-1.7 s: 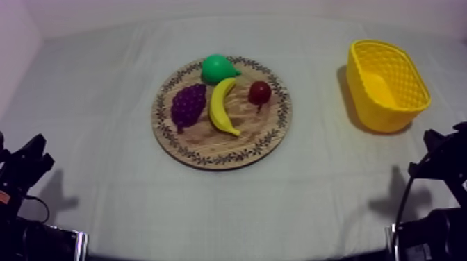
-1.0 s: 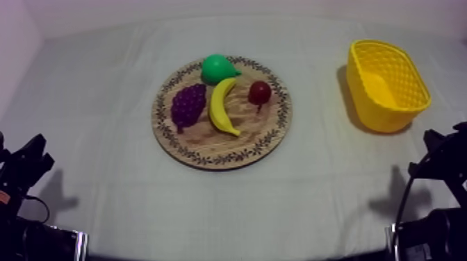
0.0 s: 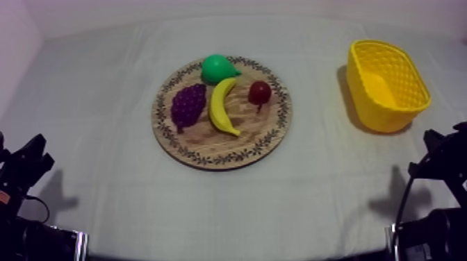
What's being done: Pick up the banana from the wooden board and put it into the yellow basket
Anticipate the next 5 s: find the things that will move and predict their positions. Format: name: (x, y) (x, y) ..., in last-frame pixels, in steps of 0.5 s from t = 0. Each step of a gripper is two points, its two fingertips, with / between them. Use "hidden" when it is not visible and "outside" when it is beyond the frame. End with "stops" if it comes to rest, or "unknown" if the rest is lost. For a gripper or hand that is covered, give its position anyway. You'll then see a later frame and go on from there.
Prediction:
robot's right gripper: (428, 134)/(428, 134) (428, 134)/(428, 134) (427, 131)/(428, 131) (438, 90)/(438, 90) (446, 25)/(447, 25) outside outside outside (238, 12)/(239, 12) (225, 33)/(225, 33) (232, 44)/(234, 44)

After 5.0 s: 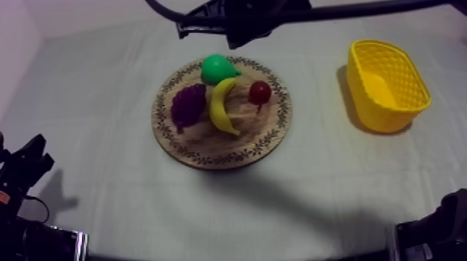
yellow banana: (221, 107) (221, 107) (221, 107) (221, 107) (220, 107) (220, 107) (224, 108) (234, 99) (262, 74) (322, 41) (378, 40)
green pear: (218, 69) (218, 69) (218, 69) (218, 69) hidden hidden hidden hidden (222, 86) (226, 80) (227, 79)
robot's right gripper: (232, 44)/(234, 44) (217, 51)/(246, 42) (203, 64)/(248, 50) (203, 88)/(243, 74) (204, 106)/(238, 92) (204, 109)/(236, 96) (204, 109)/(227, 99) (213, 102)/(227, 95) (233, 71)/(251, 64) (298, 23)/(317, 20) (365, 23)/(382, 23)

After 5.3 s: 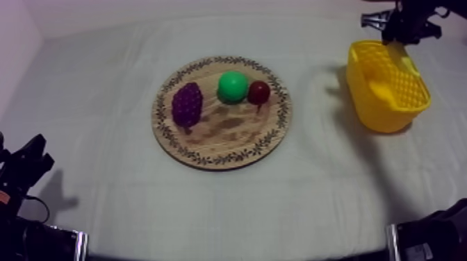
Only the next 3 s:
yellow banana: (400, 56) (390, 73) (381, 87) (378, 89) stops
green pear: (233, 87) (228, 81) (225, 79) (229, 84) (227, 81) (227, 81) (229, 83)
robot's right gripper: (381, 42)/(397, 43) (381, 56)/(406, 56) (379, 47)/(409, 43) (400, 59)/(415, 59) (412, 121)/(417, 121) (418, 136)/(419, 136) (423, 133)/(423, 133)

